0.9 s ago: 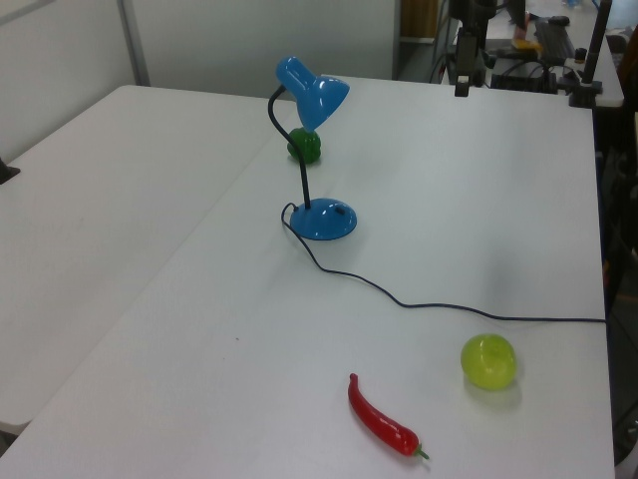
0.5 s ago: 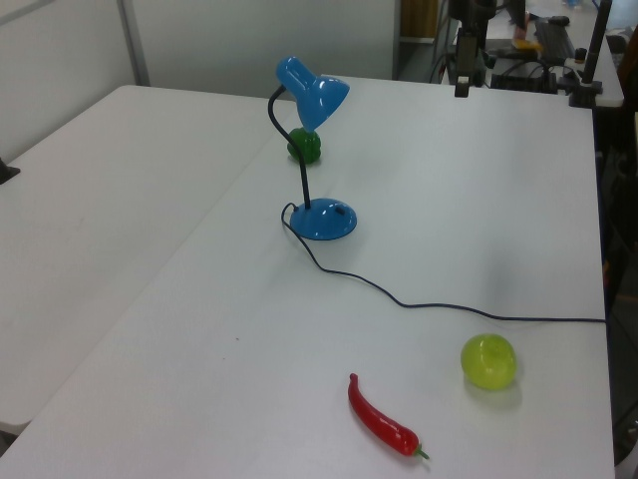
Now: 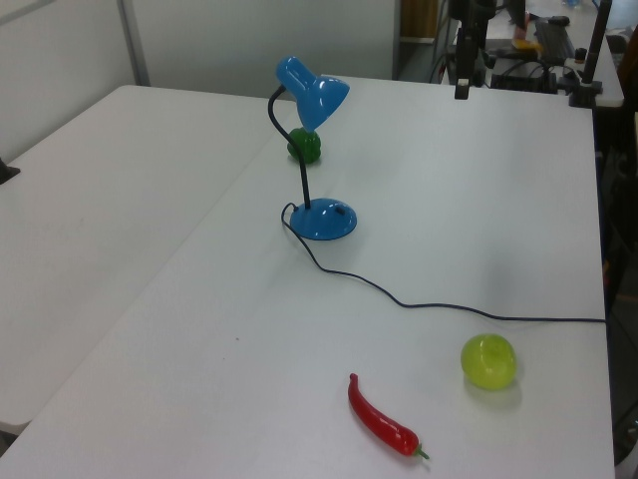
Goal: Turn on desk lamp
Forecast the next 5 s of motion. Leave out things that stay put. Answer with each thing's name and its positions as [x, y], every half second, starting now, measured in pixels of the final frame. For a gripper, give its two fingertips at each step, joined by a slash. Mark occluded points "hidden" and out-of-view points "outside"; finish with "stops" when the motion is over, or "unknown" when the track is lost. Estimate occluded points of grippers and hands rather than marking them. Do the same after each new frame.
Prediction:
gripper: [463, 84]/[461, 98] [462, 100]/[462, 100] [463, 110]/[463, 111] [453, 138]/[453, 138] [424, 162]/[424, 163] [389, 179]/[389, 179] [364, 190]/[364, 190] [351, 199]/[351, 200] [344, 201]/[344, 202] [344, 204]/[343, 204] [337, 202]/[337, 202]

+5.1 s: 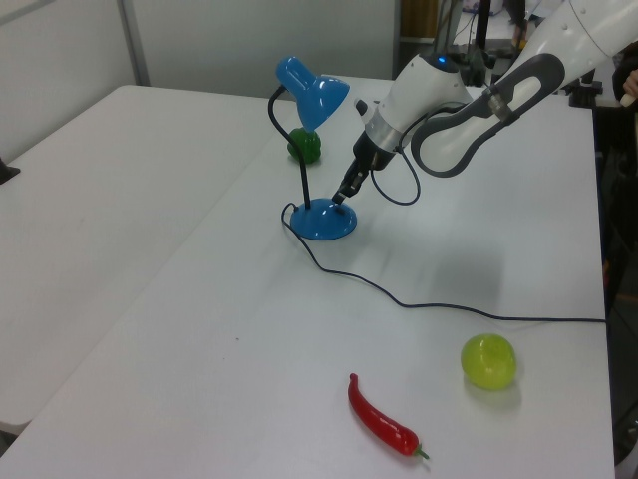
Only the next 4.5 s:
gripper: [336, 202]/[336, 202] [335, 206]/[335, 206] [334, 207]/[334, 208] [334, 207]/[334, 208] [333, 208]/[333, 208] [334, 208]/[334, 208] [359, 204]/[359, 204] [417, 203]/[417, 205] [467, 134]/[462, 149] [472, 83]/[458, 99]

